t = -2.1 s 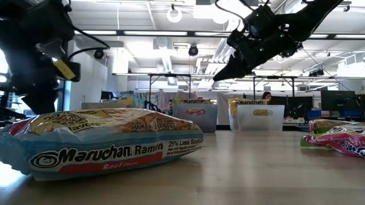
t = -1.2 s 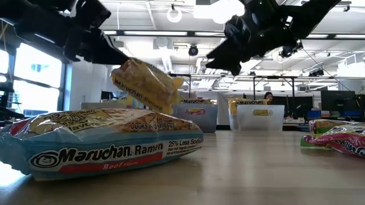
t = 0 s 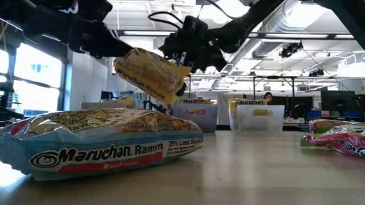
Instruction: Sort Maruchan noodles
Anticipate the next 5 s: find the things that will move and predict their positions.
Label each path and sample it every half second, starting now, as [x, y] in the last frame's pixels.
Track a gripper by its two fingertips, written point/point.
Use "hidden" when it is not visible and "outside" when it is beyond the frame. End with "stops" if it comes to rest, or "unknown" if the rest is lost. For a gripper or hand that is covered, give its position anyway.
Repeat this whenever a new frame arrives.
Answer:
yellow ramen packet: [151, 75] [150, 68] [148, 61] [163, 63] [202, 75] [242, 88] [248, 100] [250, 101] [253, 104] [255, 110] [256, 113]
robot's left gripper: [140, 54]/[140, 54] [140, 55]/[140, 55] [142, 51]/[141, 51] [137, 43]/[137, 42] [133, 45]/[131, 43] [134, 46]/[132, 43] [133, 48]/[132, 45] stops
robot's right gripper: [160, 48]/[154, 73] [153, 51]/[149, 73] [149, 54]/[147, 63] [159, 43]/[157, 52] [205, 58]/[205, 62] [243, 89]/[243, 89] [250, 100]/[249, 100] [254, 100]/[252, 100] [256, 107]/[255, 107] [256, 111]/[254, 110] [258, 109]/[256, 107]

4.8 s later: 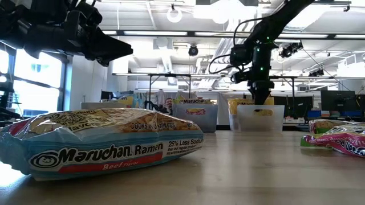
robot's right gripper: [257, 111]/[255, 109] [256, 101]/[255, 99] [258, 91]/[258, 92] [255, 91]/[255, 92] [255, 108]/[255, 107] [255, 109]/[255, 108] [251, 108]/[251, 108] [251, 107]/[252, 105] [253, 98]/[253, 99] [255, 117]/[255, 117] [252, 110]/[252, 110]

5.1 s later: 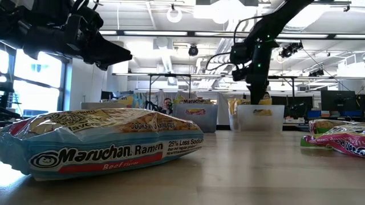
pink and green shrimp ramen packet: [338, 128] [338, 128] [338, 128] [338, 128] [338, 128] [338, 128] [338, 128] [335, 128] [331, 128] [331, 128] [316, 128]
robot's left gripper: [132, 57]/[131, 54] [132, 57]/[131, 54] [132, 57]/[131, 54] [132, 57]/[131, 54] [134, 66]/[134, 64] [141, 74]/[141, 74] [142, 80]/[142, 80] [142, 80]/[142, 80] [145, 76]/[145, 76] stops
robot's right gripper: [253, 109]/[253, 109] [253, 115]/[253, 115] [248, 94]/[248, 94] [254, 107]/[254, 107] [255, 94]/[255, 94] [280, 90]/[280, 90] [310, 108]/[310, 108] [320, 119]/[320, 119] [295, 113]/[295, 113] [327, 113]/[327, 113] [316, 125]/[316, 125]

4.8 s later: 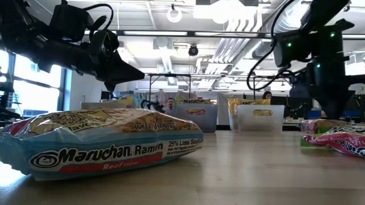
pink and green shrimp ramen packet: [331, 128] [294, 128] [265, 128] [248, 125] [238, 128] [231, 129] [227, 129] [222, 128] [219, 122] [215, 118] [209, 116]
robot's left gripper: [145, 77]/[145, 76] [145, 77]/[145, 76] [145, 76]/[145, 76] [145, 77]/[145, 77] [144, 79]/[144, 79] [158, 94]/[159, 90] [182, 123]/[185, 115] [192, 130]/[194, 124] [193, 119]/[193, 119] [199, 89]/[199, 89] [199, 89]/[199, 89]
robot's right gripper: [333, 123]/[333, 123] [273, 114]/[273, 114] [263, 112]/[263, 112] [230, 122]/[230, 122] [249, 122]/[249, 122] [210, 126]/[210, 126] [205, 125]/[205, 125] [204, 124]/[204, 124] [209, 91]/[212, 96] [209, 80]/[208, 101] [210, 94]/[208, 114]

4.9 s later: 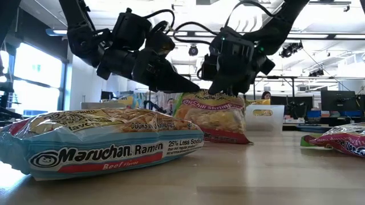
pink and green shrimp ramen packet: [210, 117] [205, 115] [199, 114] [195, 113] [193, 112] [192, 111] [195, 109] [197, 107] [193, 102] [188, 95] [186, 76]
robot's left gripper: [199, 89]/[199, 89] [196, 77]/[196, 76] [160, 79]/[159, 76] [170, 98]/[169, 88] [181, 100]/[178, 85] [181, 98]/[177, 86] [181, 90]/[180, 89] [184, 88]/[184, 87] [186, 78]/[186, 77] [184, 72]/[183, 69] [150, 57]/[149, 54]
robot's right gripper: [211, 94]/[210, 115] [203, 102]/[203, 107] [201, 101]/[201, 103] [198, 99]/[197, 101] [197, 98]/[197, 100] [196, 98]/[195, 102] [198, 73]/[196, 92] [200, 73]/[198, 96] [197, 81]/[195, 97] [193, 89]/[193, 92] [188, 66]/[188, 68]

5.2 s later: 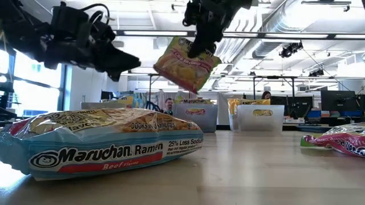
pink and green shrimp ramen packet: [187, 64] [191, 77] [194, 96] [194, 108] [194, 113] stops
light blue beef ramen packet: [99, 144] [99, 144] [99, 144] [99, 144] [99, 144] [99, 144] [99, 144] [99, 144] [99, 144] [99, 144] [113, 142]
robot's left gripper: [141, 63]/[139, 61] [138, 69]/[137, 66] [138, 70]/[137, 67] [138, 71]/[137, 68] [138, 75]/[137, 72] [138, 75]/[137, 72] [135, 82]/[134, 80] [128, 84]/[125, 82] [90, 105]/[85, 103] [35, 108]/[3, 94] [42, 154]/outside
robot's right gripper: [190, 58]/[190, 59] [192, 74]/[192, 74] [196, 91]/[196, 91] [197, 105]/[197, 105] [192, 105]/[191, 104] [191, 81]/[192, 81] [180, 93]/[180, 93] [184, 60]/[184, 60] [195, 73]/[195, 73] stops

